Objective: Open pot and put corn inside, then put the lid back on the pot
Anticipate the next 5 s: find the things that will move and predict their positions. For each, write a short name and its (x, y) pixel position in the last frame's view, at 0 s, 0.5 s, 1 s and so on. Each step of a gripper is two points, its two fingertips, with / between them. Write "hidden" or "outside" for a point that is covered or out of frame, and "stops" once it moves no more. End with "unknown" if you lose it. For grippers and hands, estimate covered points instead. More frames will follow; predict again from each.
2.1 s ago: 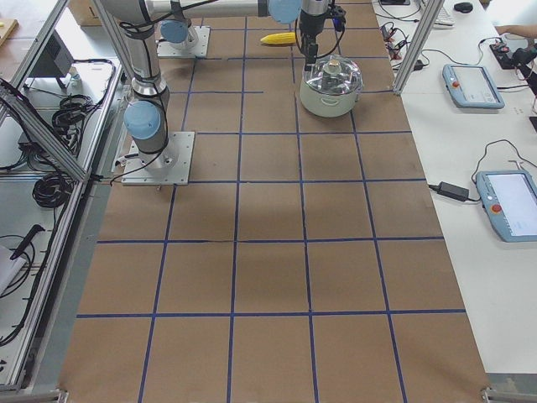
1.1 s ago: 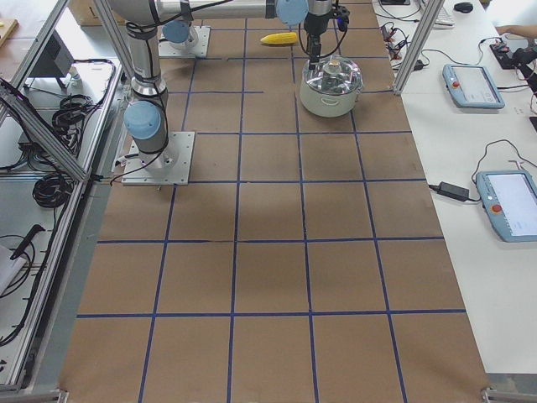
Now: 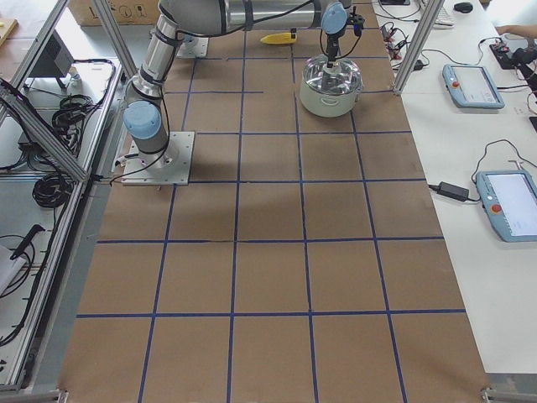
glass pot lid: (332, 75) (332, 75) (336, 74) (339, 74) (343, 73) (346, 83) (350, 96) (353, 109) stops
yellow corn cob: (279, 39) (279, 39) hidden hidden hidden hidden hidden hidden hidden (321, 65) (325, 71)
right gripper: (331, 68)/(330, 59) (332, 72)/(331, 62) (336, 71)/(335, 63) (341, 70)/(340, 63) (345, 69)/(345, 63) (349, 79)/(349, 73) (353, 93)/(353, 87) (357, 107)/(356, 100) stops
left gripper: (293, 38)/(292, 30) (289, 42)/(288, 35) (289, 36)/(288, 30) (290, 29)/(289, 23) (290, 22)/(289, 17) (301, 29)/(300, 24) (315, 41)/(314, 36) (329, 52)/(328, 47) (333, 59)/(332, 54) (335, 67)/(334, 62) (335, 61)/(334, 55)

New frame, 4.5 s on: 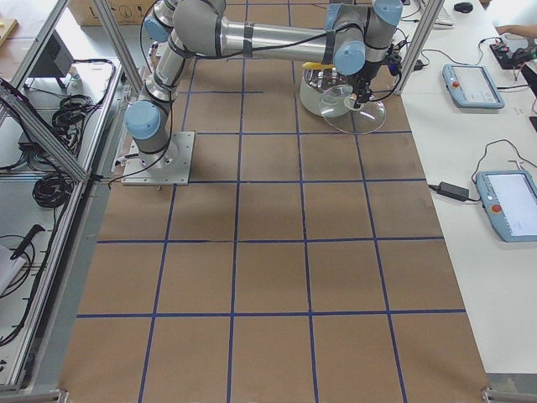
glass pot lid: (353, 110) (352, 108) (350, 107) (346, 98) (341, 89) (336, 81) (332, 73) stops
yellow corn cob: (321, 65) (325, 71) (328, 78) (330, 82) stops
right gripper: (357, 107)/(357, 101) (356, 106)/(355, 99) (355, 104)/(354, 97) (350, 94)/(349, 88) (345, 85)/(344, 79) (339, 78)/(339, 71) (335, 71)/(334, 64) stops
left gripper: (335, 67)/(334, 62) (335, 61)/(334, 55) (335, 55)/(334, 48) (330, 44)/(329, 36) outside outside outside outside outside outside outside

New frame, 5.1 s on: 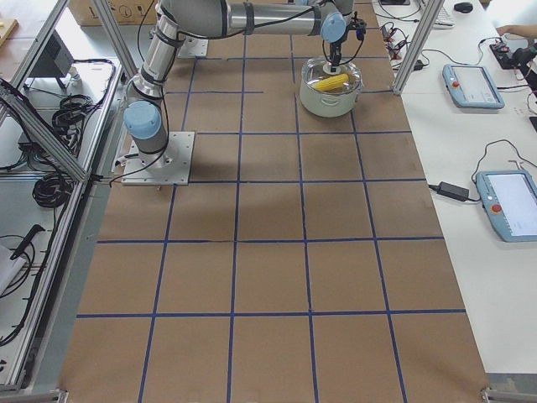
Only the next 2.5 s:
right gripper: (333, 72)/(332, 64) (339, 74)/(338, 65) (346, 76)/(344, 66) (337, 73)/(336, 63) (322, 71)/(321, 62) (307, 71)/(306, 61)

